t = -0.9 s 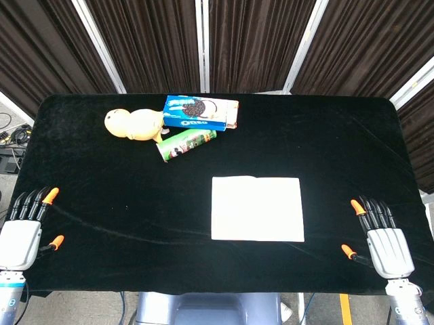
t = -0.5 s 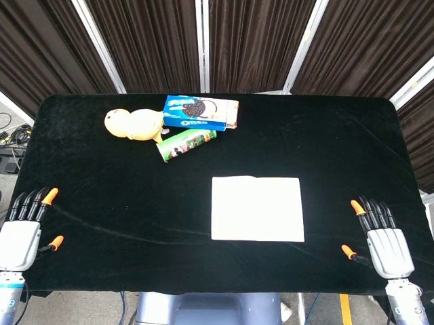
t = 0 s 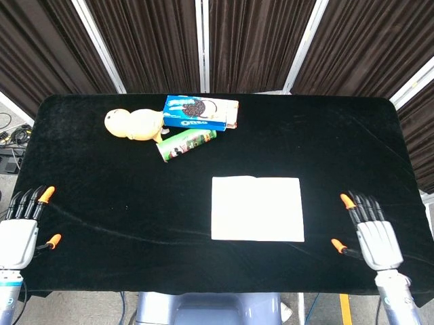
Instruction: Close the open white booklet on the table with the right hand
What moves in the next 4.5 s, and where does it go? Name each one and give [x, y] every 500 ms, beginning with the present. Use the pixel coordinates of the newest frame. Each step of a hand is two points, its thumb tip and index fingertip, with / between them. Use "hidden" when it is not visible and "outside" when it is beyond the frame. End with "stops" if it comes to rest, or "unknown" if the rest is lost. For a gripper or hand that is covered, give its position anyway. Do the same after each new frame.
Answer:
white booklet: [257, 209] [257, 209] [257, 209] [257, 209] [257, 209] [258, 208] [262, 197] [273, 189] [286, 190] [286, 195]
left robot hand: [59, 236]/[53, 188] [56, 234]/[47, 186] [54, 234]/[46, 186] [50, 231]/[38, 183] [46, 229]/[32, 181] [43, 227]/[27, 179] [44, 228]/[28, 179] [46, 229]/[31, 181] [48, 230]/[34, 181] [50, 230]/[36, 181]
right robot hand: [333, 240]/[342, 195] [287, 231]/[291, 188] [255, 246]/[260, 205] [241, 249]/[245, 208] [236, 245]/[239, 205] [238, 240]/[242, 202] [244, 225]/[248, 194] [258, 214]/[268, 185] [277, 212]/[297, 183] [285, 214]/[307, 182]

